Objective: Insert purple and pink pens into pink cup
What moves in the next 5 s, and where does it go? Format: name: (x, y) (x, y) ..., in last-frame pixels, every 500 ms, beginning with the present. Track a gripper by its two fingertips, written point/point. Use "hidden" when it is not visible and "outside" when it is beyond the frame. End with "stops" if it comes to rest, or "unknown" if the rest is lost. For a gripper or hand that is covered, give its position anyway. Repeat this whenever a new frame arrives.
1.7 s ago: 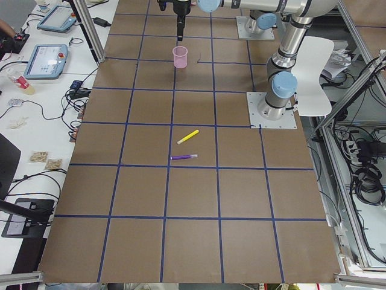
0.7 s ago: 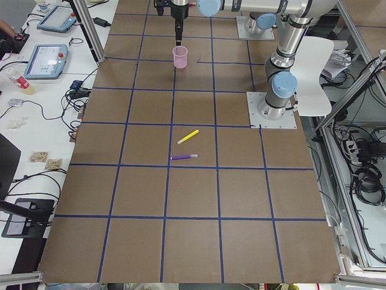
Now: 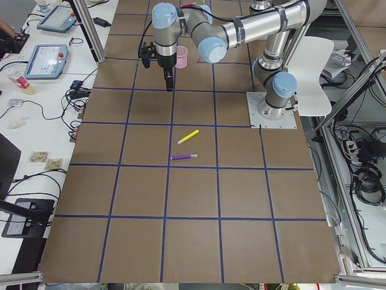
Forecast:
purple pen: (184, 157) (184, 157) (184, 157) (184, 157) (184, 157) (183, 155) (181, 149) (178, 142) (175, 112) (175, 85) (178, 69)
pink pen: (189, 5) (189, 5) (189, 5) (189, 5) (189, 5) (187, 5) (183, 3) (178, 0) (177, 7) (177, 19) (178, 39)
robot's left gripper: (170, 90)/(168, 75) (160, 123)/(163, 108) (165, 153)/(168, 137) (175, 160)/(175, 145) (175, 163)/(174, 149) (175, 160)/(175, 155) (173, 157)/(173, 156) (167, 146)/(167, 145) (161, 116)/(162, 115) (164, 80)/(164, 79) (168, 68)/(167, 67)
robot's right gripper: outside (179, 8)/(175, 1) (184, 10)/(178, 4) (186, 9)/(181, 3) (186, 10)/(181, 5) (184, 10)/(182, 8) (182, 7)/(181, 6) (175, 3)/(174, 1) (171, 4)/(170, 3) (173, 19)/(171, 18) (170, 37)/(169, 36)

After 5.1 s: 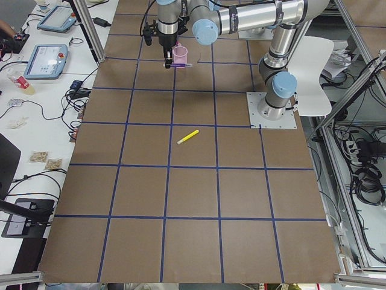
purple pen: (179, 65) (179, 65) (179, 64) (177, 61) (171, 41) (168, 29) (171, 33) (174, 38) (175, 44) (176, 49) (177, 52)
pink pen: (178, 44) (179, 50) (180, 56) stops
robot's left gripper: (168, 68)/(168, 66) (168, 68)/(168, 66) (168, 67)/(168, 66) (166, 64)/(166, 62) (157, 35)/(158, 34) (159, 21)/(160, 20) (165, 24)/(165, 23) (167, 31)/(167, 30) (165, 36)/(166, 35) (167, 41)/(168, 40) (168, 43)/(171, 35)
robot's right gripper: (171, 40)/(169, 39) (170, 45)/(168, 44) (173, 48)/(169, 46) (169, 42)/(161, 33) (161, 19)/(155, 12) outside outside outside stops

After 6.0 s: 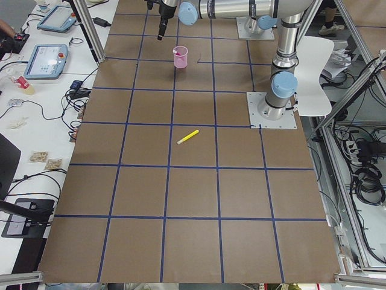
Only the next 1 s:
robot's left gripper: (159, 40)/(161, 29) (171, 49)/(170, 37) (179, 46)/(180, 34)

